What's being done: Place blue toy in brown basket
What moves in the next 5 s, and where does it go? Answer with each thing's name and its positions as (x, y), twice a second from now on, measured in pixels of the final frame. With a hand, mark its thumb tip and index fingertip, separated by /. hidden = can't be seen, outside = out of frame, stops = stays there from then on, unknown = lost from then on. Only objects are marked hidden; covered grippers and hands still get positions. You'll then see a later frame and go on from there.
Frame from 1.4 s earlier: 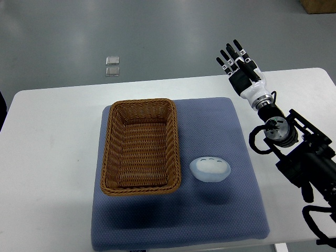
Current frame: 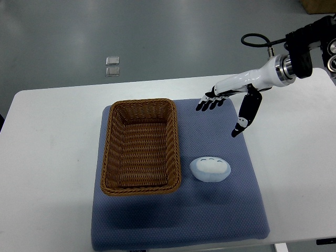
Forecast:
pale blue plush toy: (210, 169) (210, 169) (210, 169) (211, 170) (214, 164) (200, 138) (156, 120) (138, 132) (150, 137) (149, 139) (149, 140)
black and white robot hand: (234, 135)/(197, 109) (231, 157)/(198, 131) (226, 173)/(198, 148) (219, 179)/(196, 159) (214, 173)/(198, 158) (197, 142)/(185, 129) (153, 124)/(141, 110) (134, 137)/(122, 123) (146, 144)/(135, 129) (146, 146)/(130, 127) (127, 125)/(109, 100)

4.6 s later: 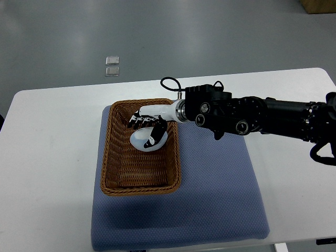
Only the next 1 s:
black and white robot hand: (146, 146)/(129, 126) (122, 119)/(104, 93) (155, 45)/(158, 18)

